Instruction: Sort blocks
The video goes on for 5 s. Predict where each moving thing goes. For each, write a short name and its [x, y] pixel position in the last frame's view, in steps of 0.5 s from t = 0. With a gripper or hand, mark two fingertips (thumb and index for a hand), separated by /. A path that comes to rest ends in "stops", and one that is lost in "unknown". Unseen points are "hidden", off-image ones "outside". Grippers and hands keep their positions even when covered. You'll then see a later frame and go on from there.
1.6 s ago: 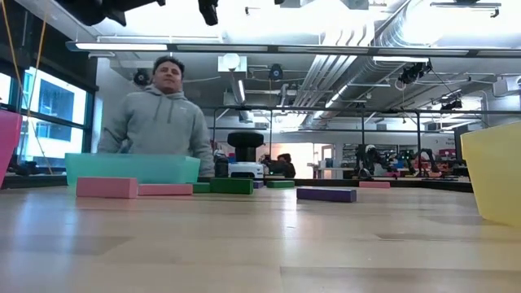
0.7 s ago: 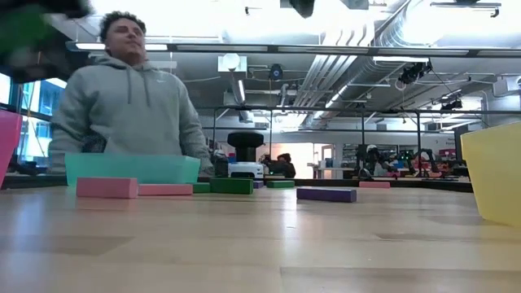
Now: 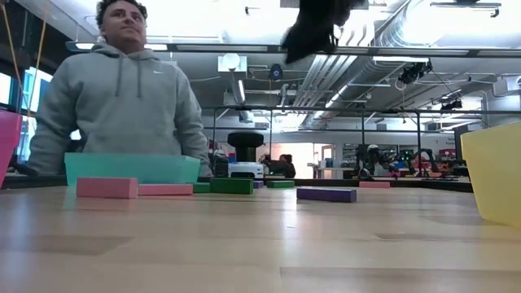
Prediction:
purple block: [326, 195] [326, 195] [326, 195] [326, 195] [326, 195] [325, 187] [320, 168] [304, 100] hidden hidden hidden
hand of man in grey hoodie on the right: outside outside outside [255, 133]/[215, 140] [252, 152]/[232, 159] [225, 144]/[230, 145] [199, 65]/[199, 52] [186, 155]/[191, 164] outside outside outside
robot's left gripper: outside [59, 25]/outside [86, 29]/outside [87, 29]/outside [87, 29]/outside [86, 29]/outside [87, 29]/outside outside outside outside outside
robot's right gripper: [285, 51]/[287, 63] [355, 158]/[356, 166] [333, 146]/[336, 156] [333, 147]/[336, 154] [342, 180]/[345, 183] [341, 199]/[345, 202] [340, 190]/[342, 192] [299, 45]/[301, 51] outside outside outside

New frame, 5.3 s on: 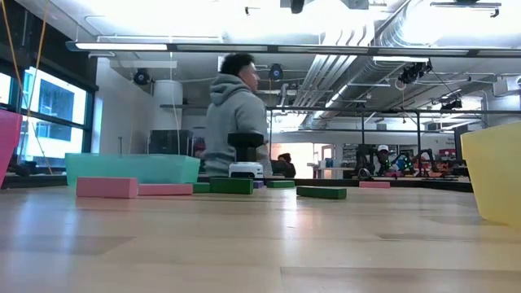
purple block: hidden [186, 30] [140, 121] hidden hidden hidden hidden hidden hidden hidden hidden
green block: [322, 193] [322, 193] [322, 193] [322, 193] [322, 193] [305, 175] [220, 87] [169, 34] hidden hidden hidden
robot's left gripper: outside [192, 33]/[195, 29] [150, 123]/[154, 122] [143, 140]/[155, 136] [181, 78]/[187, 67] [181, 55]/[185, 42] [177, 4]/outside outside outside outside [106, 65]/[97, 40]
robot's right gripper: outside outside/[282, 15] [275, 24]/[282, 42] [277, 42]/[287, 58] [277, 143]/[286, 152] [310, 199]/[322, 199] [250, 119]/[252, 122] outside outside outside outside

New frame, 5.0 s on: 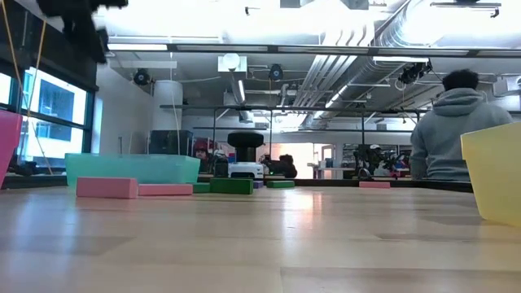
pink block: [107, 187] [107, 187] [108, 187] [163, 50] hidden hidden hidden hidden hidden hidden hidden
robot's left gripper: [106, 65]/[97, 40] [104, 163]/[84, 159] [94, 204]/[83, 205] [161, 82]/[159, 81] outside outside outside [193, 2]/outside outside outside outside
robot's right gripper: outside outside outside outside outside outside outside outside outside [427, 73]/[445, 83] [377, 154]/[388, 157]

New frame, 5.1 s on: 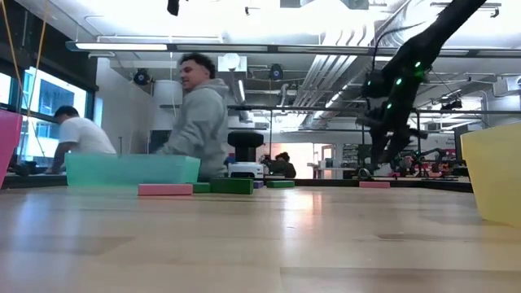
pink block: [374, 185] [377, 185] [386, 186] [380, 188] [380, 188] [395, 174] [471, 102] hidden hidden hidden hidden
hand of man in grey hoodie on the right: outside [38, 114]/[16, 116] [18, 118]/[7, 127] outside outside outside outside outside outside outside outside
robot's right gripper: [375, 161]/[385, 162] [383, 181]/[387, 180] [392, 183]/[393, 183] [389, 177]/[389, 180] [375, 191]/[376, 188] [383, 200]/[383, 199] [420, 102]/[418, 106] outside outside [362, 2]/[363, 29] outside/[327, 2]

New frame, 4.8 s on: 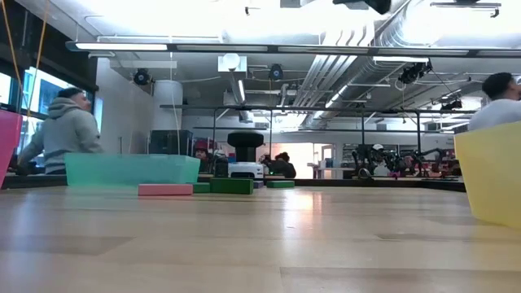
pink block: [165, 190] [165, 190] [165, 190] [172, 175] [206, 101] [234, 42] hidden hidden hidden hidden hidden
robot's left gripper: outside [217, 29]/[218, 17] [127, 148]/[129, 145] [142, 187]/[144, 191] [163, 198]/[164, 198] [247, 18]/[247, 11] outside outside outside outside outside
robot's right gripper: outside/[335, 2] [318, 19]/[320, 40] [304, 32]/[307, 48] [305, 32]/[308, 49] [310, 27]/[312, 48] outside outside outside outside outside outside

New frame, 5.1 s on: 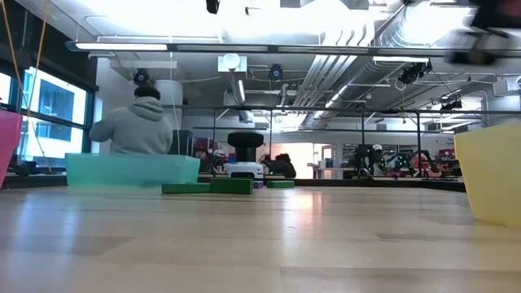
green block: [186, 188] [186, 188] [186, 188] [190, 188] [167, 189] [159, 190] [147, 149] [138, 119] hidden hidden hidden
robot's left gripper: outside [257, 0]/outside [186, 132]/[197, 127] [171, 190]/[180, 196] [175, 173]/[182, 173] [167, 175]/[181, 176] [154, 192]/[158, 192] [65, 49]/[58, 40] outside outside outside
robot's right gripper: outside outside [408, 70]/[406, 86] [390, 75]/[388, 88] [415, 90]/[412, 100] [420, 92]/[416, 102] [415, 91]/[411, 101] [353, 69]/[353, 79] [312, 64]/[314, 75] [312, 71]/[314, 81] [268, 118]/[270, 128]

